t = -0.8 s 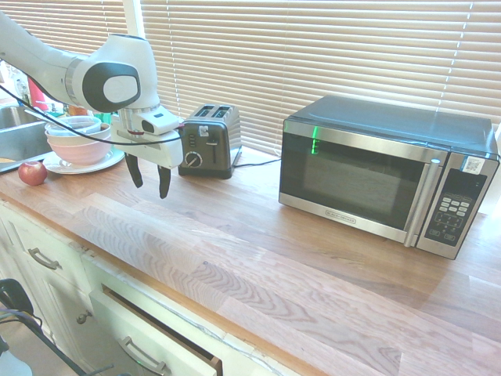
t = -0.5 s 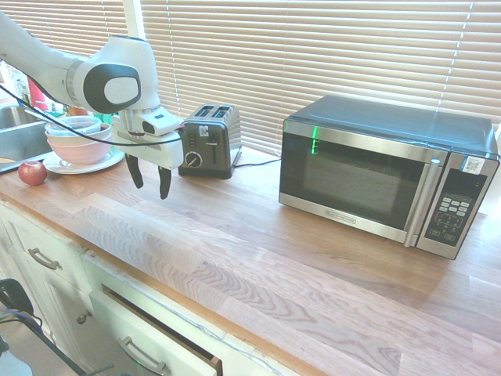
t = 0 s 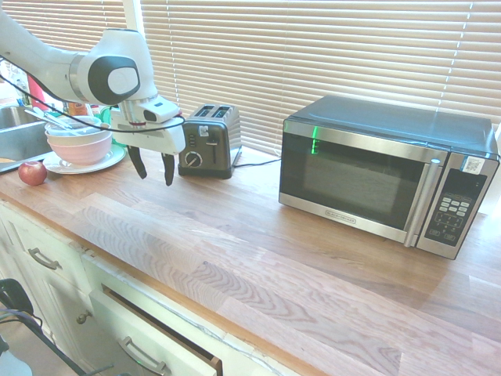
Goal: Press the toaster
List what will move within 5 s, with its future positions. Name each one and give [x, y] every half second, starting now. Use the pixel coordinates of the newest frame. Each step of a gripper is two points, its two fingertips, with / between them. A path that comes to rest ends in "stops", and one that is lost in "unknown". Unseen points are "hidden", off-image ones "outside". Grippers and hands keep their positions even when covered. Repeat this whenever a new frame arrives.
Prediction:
black toaster lever: [211, 144] [211, 144] [211, 144] [211, 144] [211, 144] [211, 144] [211, 144] [211, 146] [211, 148] [212, 152] [212, 157]
gripper: [170, 180]/[146, 173] [190, 154]/[166, 149] [206, 132]/[184, 129] [219, 132]/[196, 128] [220, 134]/[197, 130] [217, 130]/[201, 128] [215, 131]/[207, 129] [215, 137]/[214, 137] [216, 141]/[216, 141] [213, 142]/[213, 142] [216, 151]/[216, 151]

